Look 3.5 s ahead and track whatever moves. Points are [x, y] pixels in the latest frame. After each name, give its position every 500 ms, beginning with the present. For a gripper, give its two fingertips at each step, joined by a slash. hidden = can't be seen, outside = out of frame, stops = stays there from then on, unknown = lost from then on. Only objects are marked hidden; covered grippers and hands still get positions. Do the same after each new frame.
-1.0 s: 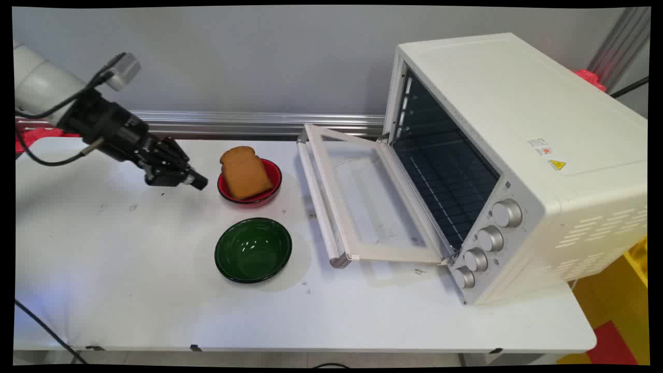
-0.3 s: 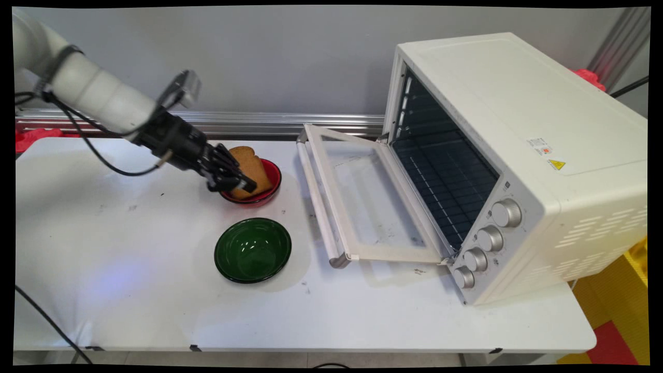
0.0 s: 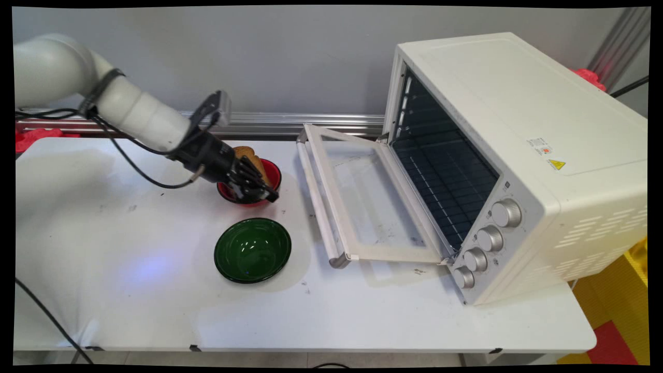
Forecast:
white oven door with glass window: [367, 194] [367, 194] [367, 194] [367, 194] [369, 191] [374, 183] [382, 173] [405, 162]
black robot gripper: [273, 200]/[277, 195] [291, 205]/[294, 200] [300, 207]/[303, 202] [309, 206]/[312, 201] [316, 201]/[320, 196] [327, 188]/[330, 183] [341, 169]/[344, 164] [360, 149]/[363, 143]

